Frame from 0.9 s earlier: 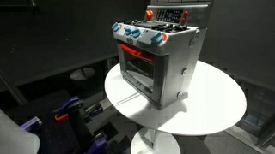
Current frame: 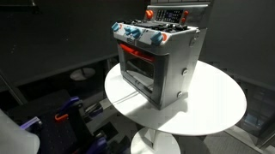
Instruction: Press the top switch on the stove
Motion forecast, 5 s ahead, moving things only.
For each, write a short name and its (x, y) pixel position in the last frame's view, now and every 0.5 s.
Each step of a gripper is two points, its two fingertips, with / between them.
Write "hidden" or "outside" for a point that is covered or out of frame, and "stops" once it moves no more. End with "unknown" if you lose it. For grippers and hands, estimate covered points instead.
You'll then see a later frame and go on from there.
black robot gripper: outside outside outside outside (184, 8)/(204, 9) (184, 11)/(203, 13) (185, 12)/(203, 13) (184, 11)/(202, 12) (181, 9)/(200, 10) (178, 7)/(199, 7) outside

